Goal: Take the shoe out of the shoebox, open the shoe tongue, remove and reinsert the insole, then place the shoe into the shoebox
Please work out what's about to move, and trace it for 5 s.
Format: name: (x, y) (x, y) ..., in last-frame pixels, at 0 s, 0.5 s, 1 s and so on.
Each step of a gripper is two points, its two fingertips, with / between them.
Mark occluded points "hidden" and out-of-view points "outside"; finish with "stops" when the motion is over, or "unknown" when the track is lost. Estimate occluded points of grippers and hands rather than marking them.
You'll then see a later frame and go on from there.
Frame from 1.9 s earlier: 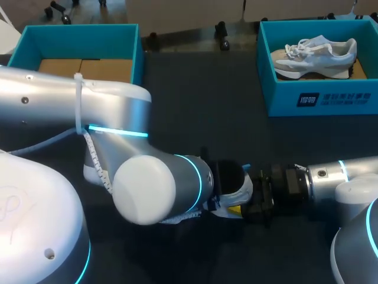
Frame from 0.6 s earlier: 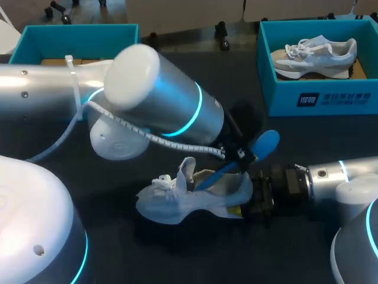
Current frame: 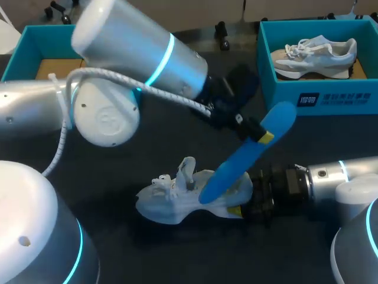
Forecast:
blue and black insole: (246, 154) (236, 145) (242, 122) (237, 91) (220, 76) (200, 65) (184, 58) (179, 68) (174, 78) stops
robot's left gripper: (270, 136)/(271, 138) (260, 126)/(261, 128) (266, 105)/(267, 106) (256, 66)/(257, 67) (233, 57)/(233, 58) (223, 35)/(223, 36) (191, 25)/(191, 26) (187, 32)/(187, 32) (187, 46)/(187, 47) stops
robot's right gripper: (227, 209)/(226, 186) (227, 209)/(226, 186) (227, 209)/(226, 186) (227, 209)/(226, 186) (227, 209)/(226, 186) (227, 209)/(226, 186) (227, 209)/(226, 186) (227, 209)/(226, 186) (227, 209)/(226, 186) (228, 210)/(227, 183) (239, 213)/(239, 185)

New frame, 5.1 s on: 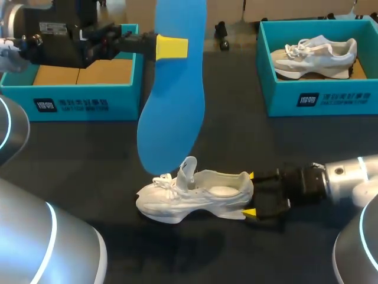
robot's right gripper: (243, 212)/(243, 185) (250, 200)/(250, 174) (243, 200)/(243, 174) (237, 195)/(237, 169) (237, 197)/(239, 168) (238, 199)/(238, 170) (233, 191)/(233, 162) (225, 180)/(224, 153) (218, 186)/(218, 160) (212, 189)/(213, 168) (210, 186)/(210, 184)

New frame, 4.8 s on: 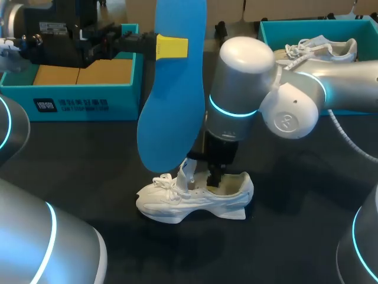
white sneaker: (195, 198) (190, 195) (187, 193) (192, 195) (198, 193) (205, 193) (209, 195) stops
robot's right gripper: (211, 189)/(211, 179) (208, 184)/(208, 183) (204, 189)/(205, 188) (208, 196)/(209, 196) (211, 198)/(212, 198) (217, 203)/(219, 203) (222, 204)/(223, 204) (219, 202)/(229, 202) (209, 193)/(240, 195) (230, 185)/(256, 187) (240, 153)/(260, 161)

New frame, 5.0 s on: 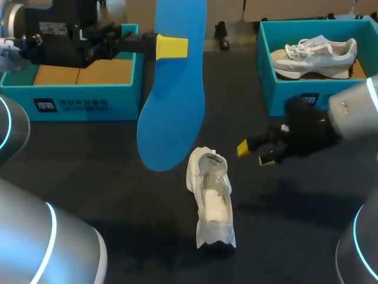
blue and black insole: (175, 78) (175, 77) (175, 72) (180, 59) (186, 54) (188, 63) (194, 90) (194, 92) (198, 103) (203, 113) (205, 120)
robot's left gripper: (188, 47)/(188, 48) (188, 47)/(188, 48) (187, 43)/(187, 44) (189, 41)/(189, 43) (193, 45)/(193, 47) (195, 59)/(195, 62) (199, 91)/(199, 94) (199, 99)/(198, 101) (210, 114)/(210, 114) (211, 128)/(211, 129) (211, 132)/(211, 133)
robot's right gripper: (240, 153)/(260, 161) (256, 140)/(268, 154) (258, 133)/(269, 148) stops

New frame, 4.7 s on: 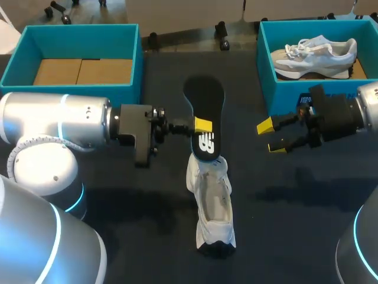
blue and black insole: (205, 118) (205, 122) (204, 126) (204, 128) (205, 129) (206, 130) (209, 129) (212, 128) (216, 128) (217, 130) (217, 131)
robot's left gripper: (211, 128)/(211, 129) (210, 138)/(210, 139) (210, 138)/(210, 139) (210, 138)/(210, 138) (211, 139)/(211, 140) (210, 140)/(210, 140) (215, 141)/(215, 141) (221, 138)/(221, 138) (225, 138)/(225, 139) stops
robot's right gripper: (258, 133)/(268, 148) (258, 133)/(268, 148) (258, 133)/(268, 148) (255, 123)/(265, 141) (239, 116)/(248, 134) (236, 112)/(244, 130) (224, 106)/(230, 124) (219, 111)/(225, 131) (217, 113)/(222, 129) (218, 117)/(221, 127) (219, 117)/(221, 126)

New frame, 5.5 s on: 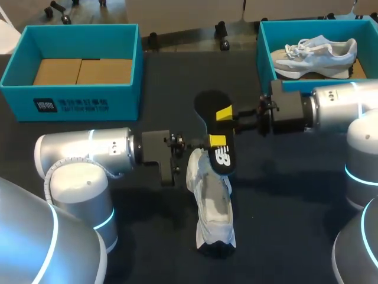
blue and black insole: (217, 132) (217, 132) (217, 132) (217, 131) (215, 131) (214, 139) (208, 144) (205, 148) (203, 153) stops
robot's left gripper: (225, 141)/(225, 141) (226, 142)/(225, 142) (226, 142)/(225, 142) (226, 142)/(225, 142) (225, 138)/(223, 143) (202, 121)/(194, 135) (185, 110)/(171, 124) (186, 97)/(166, 112) (190, 81)/(162, 96) (209, 74)/(176, 92) (220, 78)/(183, 90)
robot's right gripper: (216, 118)/(218, 126) (217, 118)/(218, 125) (219, 121)/(220, 125) (219, 124)/(219, 125) (218, 125)/(218, 126) (216, 135)/(217, 135) (211, 139)/(211, 139) (205, 144)/(206, 145) (205, 148)/(205, 149) stops

